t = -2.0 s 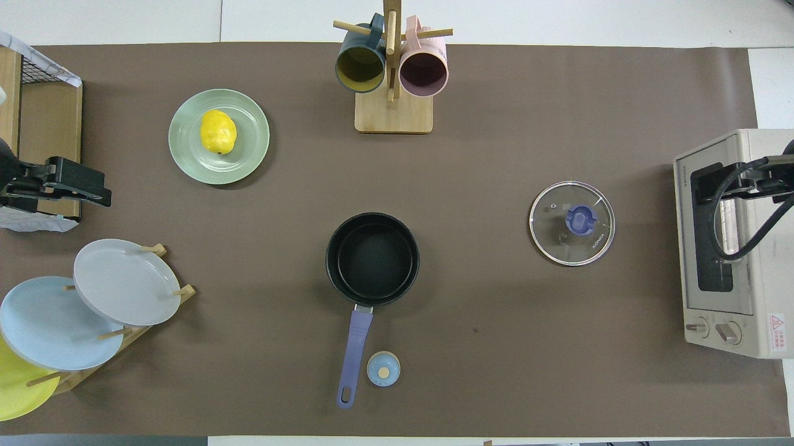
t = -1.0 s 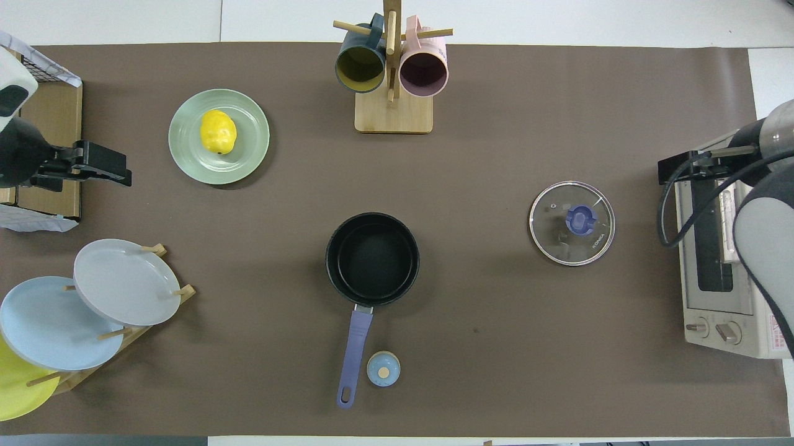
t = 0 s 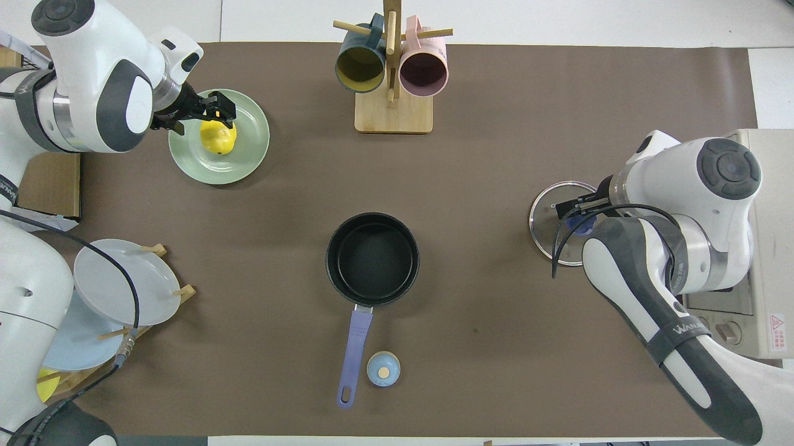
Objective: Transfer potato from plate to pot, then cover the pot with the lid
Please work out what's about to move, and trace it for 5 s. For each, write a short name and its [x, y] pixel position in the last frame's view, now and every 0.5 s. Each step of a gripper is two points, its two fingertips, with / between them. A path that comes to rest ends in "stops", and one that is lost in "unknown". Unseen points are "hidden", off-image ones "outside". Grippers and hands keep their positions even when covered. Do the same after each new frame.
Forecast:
yellow potato: [218, 131] [218, 131] [220, 133] [210, 129] [247, 166] [347, 245] [370, 265] hidden [372, 271] stops
glass lid with blue knob: [572, 223] [572, 223] [570, 223] [567, 219] [560, 203] [539, 199] [533, 200] [528, 203] [526, 201] [505, 203] [429, 228]
robot's left gripper: [226, 122]/[181, 128] [231, 117]/[189, 127] [235, 122]/[194, 133] [226, 118]/[197, 126] [258, 150]/[224, 162] [372, 237]/[342, 247] [386, 258]/[358, 267] [392, 264]/[364, 271] [393, 261]/[349, 268] [285, 223]/[226, 229] [130, 212]/[65, 214]
robot's right gripper: [608, 199]/[564, 210] [602, 208]/[560, 222] [599, 210]/[560, 224] [586, 211]/[558, 222] [582, 185]/[550, 195] [559, 186]/[524, 194] [555, 188]/[521, 196] [548, 190]/[514, 198] [548, 189]/[513, 197] [540, 188]/[505, 195] [433, 228]/[395, 231]

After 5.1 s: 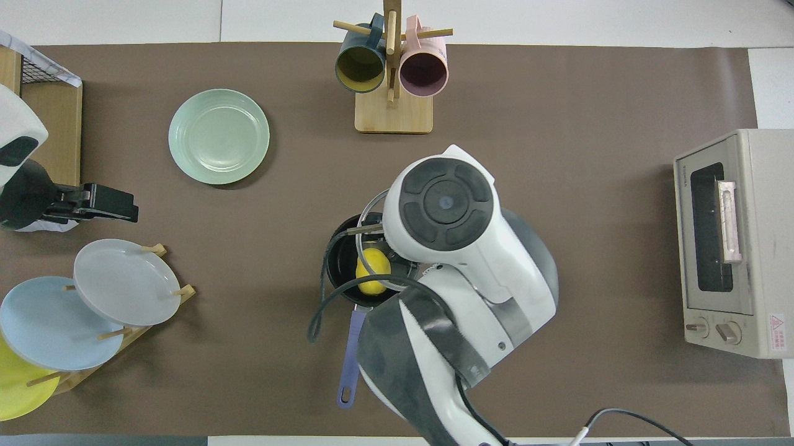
glass lid with blue knob: [407, 235] [369, 248] [372, 253] stops
robot's left gripper: [128, 212]/[63, 214] [127, 221]/[61, 224] [97, 216]/[25, 219] [111, 207]/[44, 211] [119, 206]/[53, 210] [116, 211]/[50, 215] [105, 203]/[37, 207] stops
robot's right gripper: [409, 240]/[371, 243] [383, 248]/[348, 251] [389, 249]/[355, 252] [386, 253]/[352, 254] [386, 253]/[352, 254] [390, 252]/[347, 254] [401, 238]/[349, 238] [525, 181]/[467, 181] [655, 186]/[586, 186] [708, 186]/[638, 186] [732, 188]/[660, 188]

